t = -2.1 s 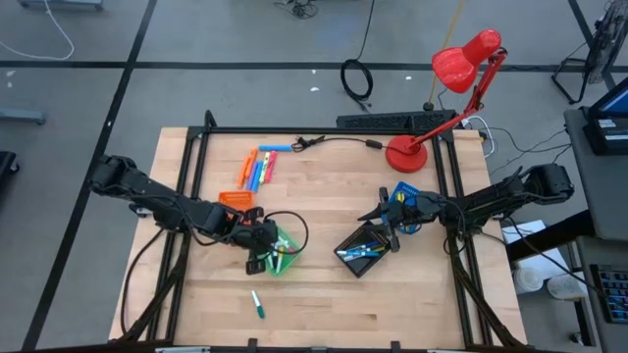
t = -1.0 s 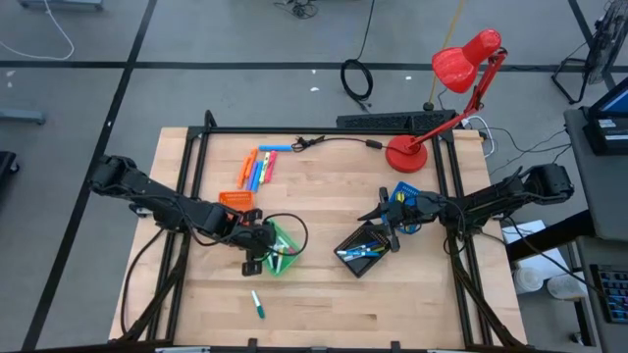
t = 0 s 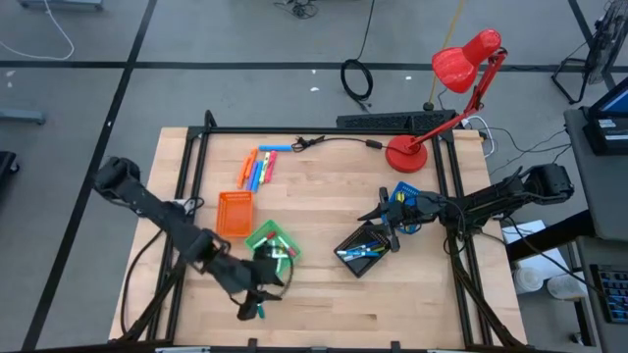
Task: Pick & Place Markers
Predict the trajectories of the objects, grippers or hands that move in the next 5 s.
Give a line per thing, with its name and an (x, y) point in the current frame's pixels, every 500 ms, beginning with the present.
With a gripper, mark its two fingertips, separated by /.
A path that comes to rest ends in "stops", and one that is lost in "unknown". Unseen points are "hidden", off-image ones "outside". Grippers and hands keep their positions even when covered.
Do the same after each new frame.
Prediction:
white marker with green cap: (258, 304) hidden hidden hidden hidden hidden hidden (251, 215) (281, 216) (276, 242) (273, 245)
robot's left gripper: (284, 288)/(282, 300) (267, 316)/(270, 328) (259, 310)/(269, 313) (250, 306)/(261, 307) (253, 306)/(258, 308) (258, 294)/(260, 295) (243, 241)/(245, 243) (249, 216)/(250, 217) (284, 215)/(283, 217) (269, 236)/(269, 238) (270, 235)/(270, 242)

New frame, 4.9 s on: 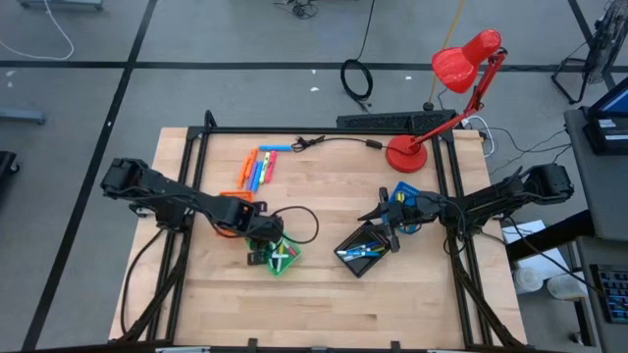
pink marker: (270, 167) (270, 167) hidden hidden (270, 167) (270, 167) (270, 167) (270, 167) (270, 167) (276, 184) (284, 196)
orange marker: (242, 173) (242, 173) (242, 173) (242, 173) (242, 173) (242, 173) (242, 173) (242, 173) (242, 173) (236, 172) (229, 172)
robot's left gripper: (270, 235)/(270, 241) (271, 233)/(271, 242) (276, 176)/(280, 183) (277, 140)/(285, 149) (275, 143)/(280, 152) (275, 135)/(280, 143) (278, 148)/(281, 154) (276, 137)/(276, 137) (274, 134)/(278, 141) (273, 145)/(275, 152) (277, 141)/(279, 147)

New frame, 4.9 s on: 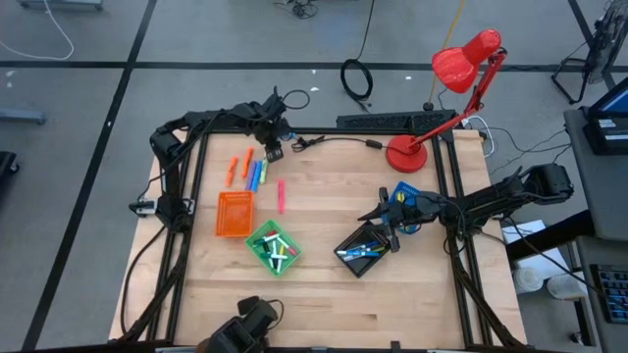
pink marker: (281, 196) (294, 195) hidden hidden hidden (295, 190) (295, 189) (294, 187) (284, 181) (252, 195) (237, 213)
robot's left gripper: (276, 143)/(278, 148) (281, 172)/(281, 178) (301, 188)/(299, 196) (335, 188)/(334, 192) (311, 173)/(311, 173) (301, 181)/(306, 194) (290, 179)/(295, 190) (290, 186)/(293, 192) (289, 174)/(291, 176) (241, 194)/(244, 196) (233, 208)/(238, 210)

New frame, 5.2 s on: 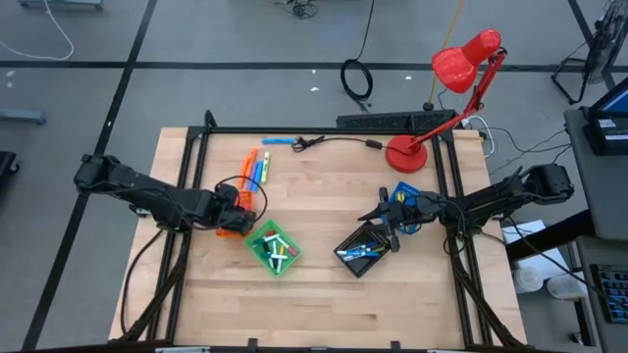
blue marker: (279, 142) (279, 142) (279, 142) (279, 142) (279, 143) (277, 143) (270, 143) (241, 184) (235, 204) (234, 216) (234, 216)
robot's left gripper: (231, 209)/(240, 211) (248, 170)/(258, 177) (268, 136)/(275, 144) (273, 136)/(278, 143) (276, 143)/(281, 150) (274, 143)/(276, 145) (274, 138)/(276, 141) (241, 186)/(244, 187) (237, 204)/(240, 205) (236, 202)/(245, 205) (235, 174)/(243, 176)

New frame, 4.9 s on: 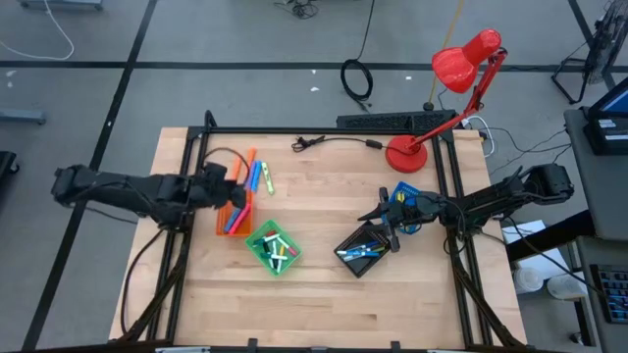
orange marker: (234, 172) (233, 172) (232, 172) (232, 171) (232, 171) (232, 170) (233, 170) (233, 170) (231, 178) (230, 187) (229, 197)
robot's left gripper: (238, 181)/(246, 184) (224, 168)/(232, 169) (227, 166)/(235, 169) (227, 171)/(234, 173) (228, 175)/(236, 177) (228, 175)/(236, 177) (228, 174)/(236, 177) (228, 174)/(236, 177) (231, 176)/(233, 177) (231, 170)/(234, 171) (235, 204)/(238, 205)

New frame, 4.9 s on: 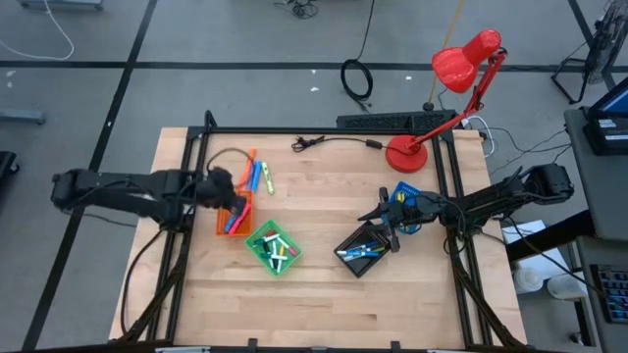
orange marker: (230, 194) (227, 209) (226, 216) stops
robot's left gripper: (236, 196)/(239, 197) (230, 217)/(235, 218) (230, 208)/(239, 212) (239, 179)/(248, 182) (241, 159)/(250, 162) (242, 162)/(251, 166) (241, 163)/(250, 167) (245, 158)/(253, 163) (246, 157)/(255, 161) (246, 160)/(254, 163) (245, 158)/(248, 160)

